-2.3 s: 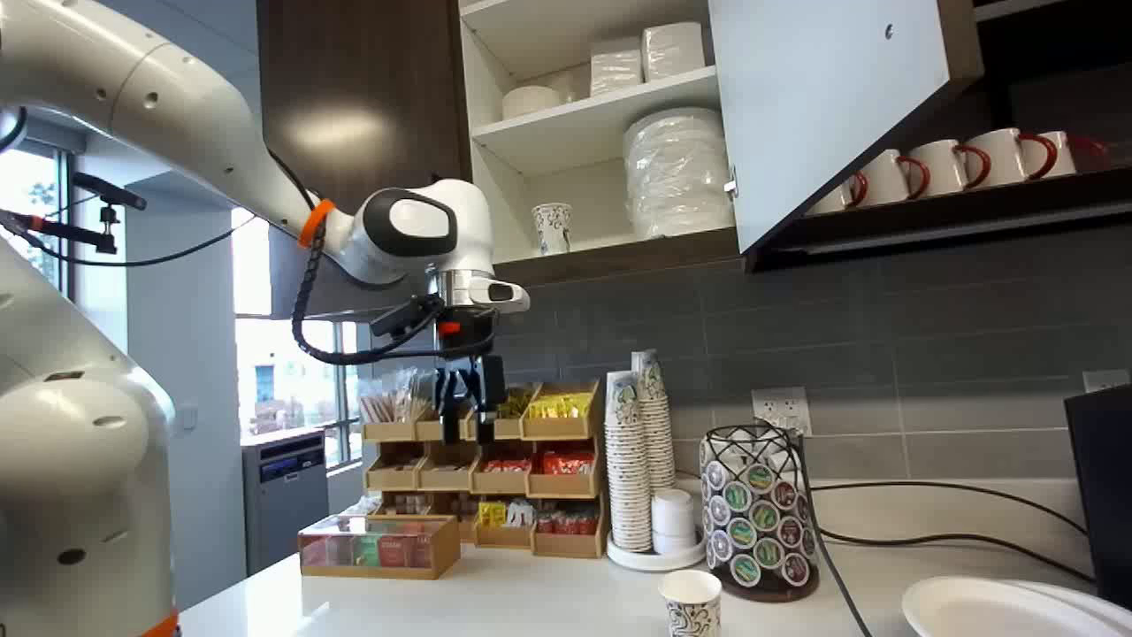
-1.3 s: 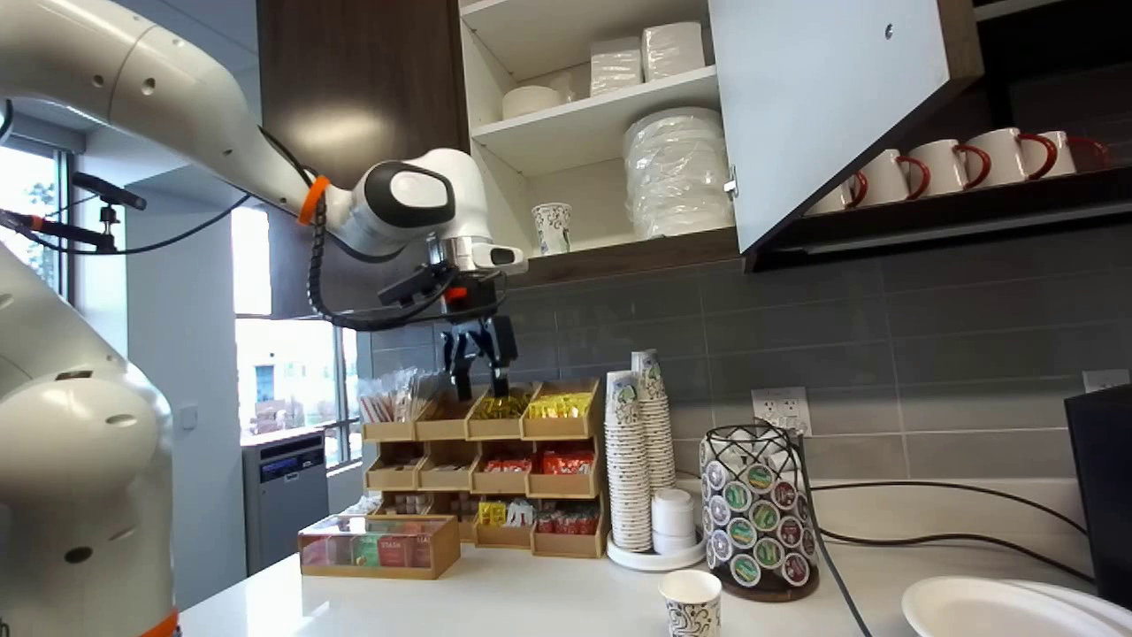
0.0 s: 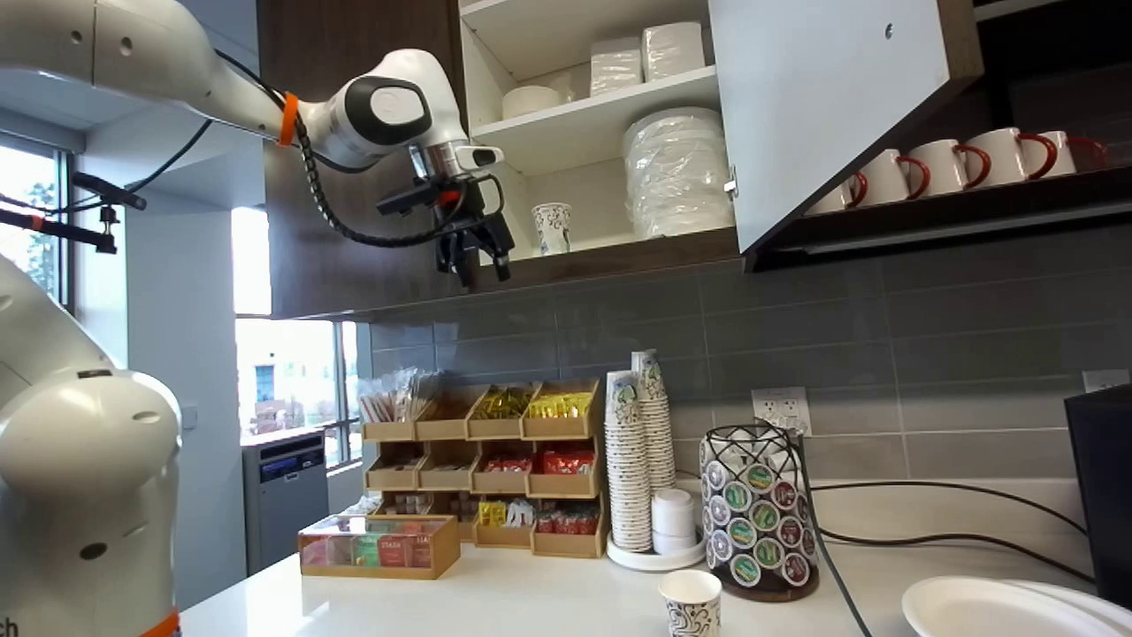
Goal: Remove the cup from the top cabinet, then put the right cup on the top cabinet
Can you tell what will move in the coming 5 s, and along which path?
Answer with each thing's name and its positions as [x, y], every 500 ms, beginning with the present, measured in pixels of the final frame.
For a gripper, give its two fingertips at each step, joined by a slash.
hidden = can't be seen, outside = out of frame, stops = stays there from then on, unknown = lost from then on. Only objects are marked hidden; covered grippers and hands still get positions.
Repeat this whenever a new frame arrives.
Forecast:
gripper: [506, 283]/[470, 289] [505, 237]/[474, 245] [508, 232]/[477, 239] [513, 210]/[484, 217] [515, 202]/[491, 205] [541, 194]/[521, 196] [553, 197]/[535, 196] [559, 203]/[543, 202] [561, 208]/[547, 207] [562, 213]/[554, 213] [561, 204]/[561, 204]

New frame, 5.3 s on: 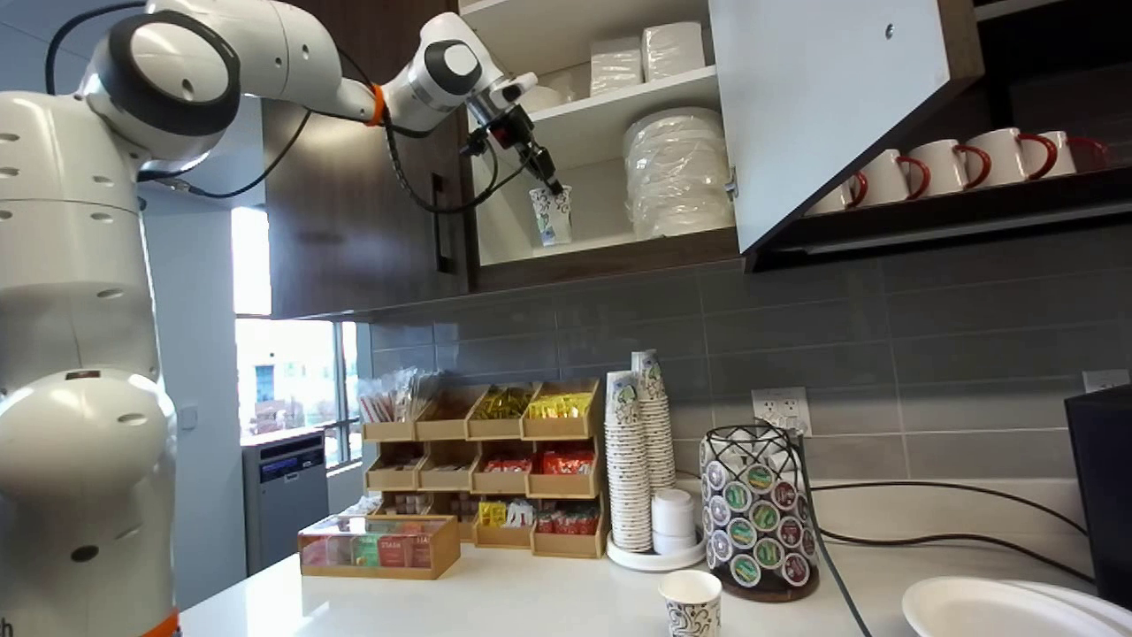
patterned paper cup: [552, 216] [526, 216] [500, 216] [479, 225] [475, 270] [472, 315] [471, 360] [471, 402] [467, 428] [468, 482] [475, 516]
gripper: [561, 192]/[560, 192] [540, 176]/[539, 176] [498, 189]/[497, 189] [496, 193]/[495, 193] [503, 225]/[502, 225] [493, 288]/[492, 288] [493, 350]/[492, 350] [495, 376]/[494, 375] [493, 399]/[492, 399] [493, 464]/[492, 464] [497, 493]/[495, 492]

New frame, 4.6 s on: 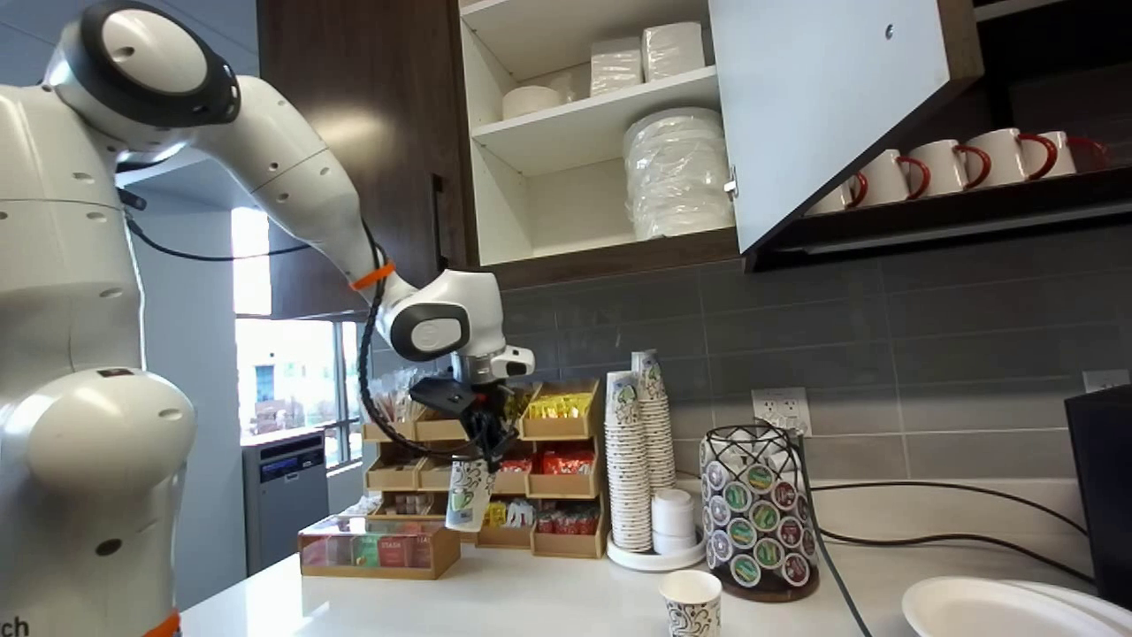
patterned paper cup: [469, 494] [477, 521] [487, 546] [497, 565] [509, 572] [514, 573] stops
gripper: [494, 471]/[492, 470] [498, 497]/[497, 496] [510, 522]/[509, 521] [517, 544]/[515, 543] [532, 545]/[530, 544] [548, 550]/[525, 539] [582, 514]/[547, 499] [611, 500]/[579, 481] [626, 527]/[598, 500] [656, 586]/[639, 546] [678, 597]/[666, 552]

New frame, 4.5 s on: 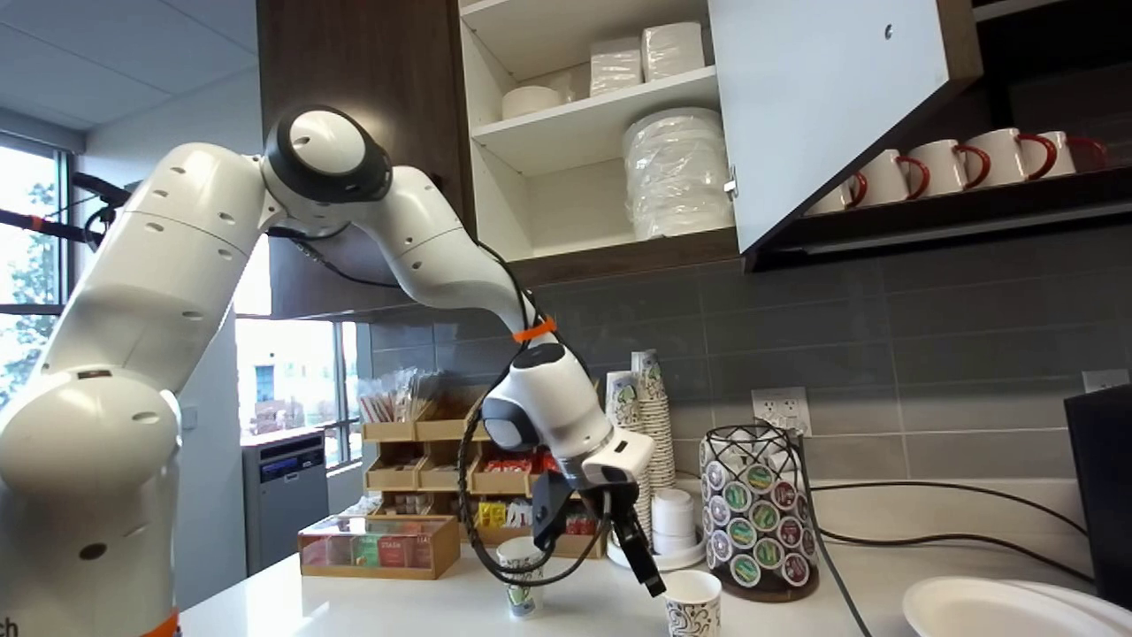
patterned paper cup: [692, 614] [692, 614] [692, 614] [692, 614] [692, 614] [689, 601] [674, 547] [642, 473] [619, 428] [615, 382] [591, 310]
gripper: [658, 588]/[641, 548] [680, 596]/[668, 550] [701, 597]/[689, 555] [703, 611]/[694, 571] [689, 631]/[684, 604] [686, 618]/[686, 615] [683, 548]/[682, 547] [637, 461]/[637, 460] [619, 435]/[618, 434] [631, 371]/[630, 371] [600, 301]/[599, 301]

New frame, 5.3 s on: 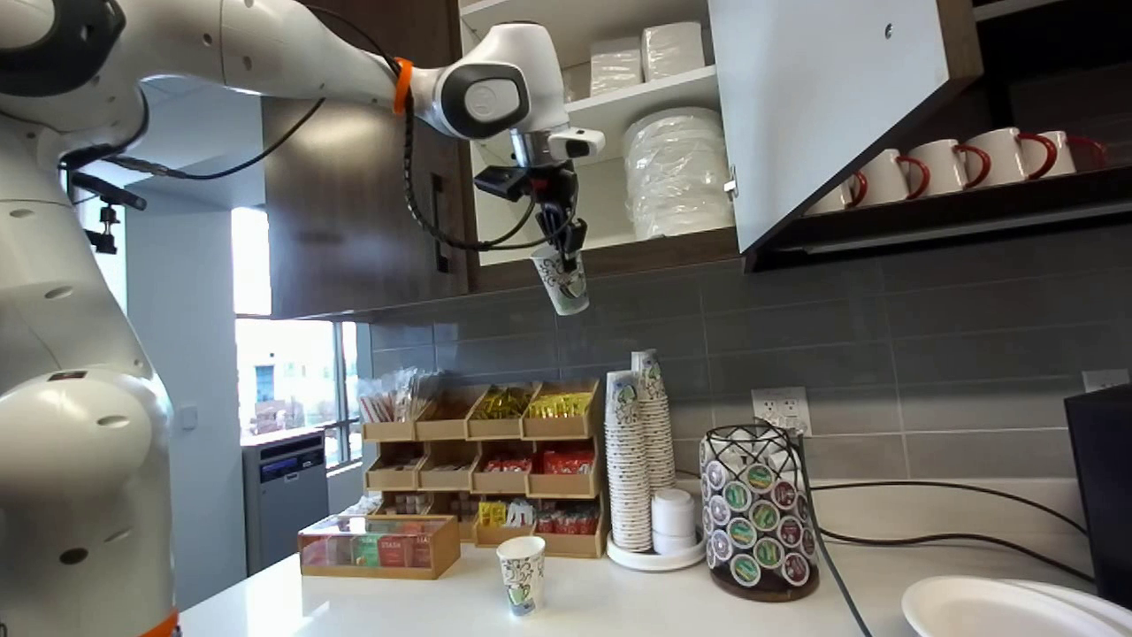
patterned paper cup: [562, 281] [541, 256] [537, 237] [523, 212] [516, 212] [521, 221] [528, 227] [535, 230] stops
gripper: [572, 272]/[571, 271] [551, 246]/[550, 245] [551, 234]/[549, 234] [537, 196]/[536, 196] [528, 203]/[527, 203] [535, 215]/[534, 215] [542, 221]/[541, 221] [549, 224]/[536, 222] [556, 205]/[530, 203] [566, 167]/[537, 168] [556, 137]/[522, 142]

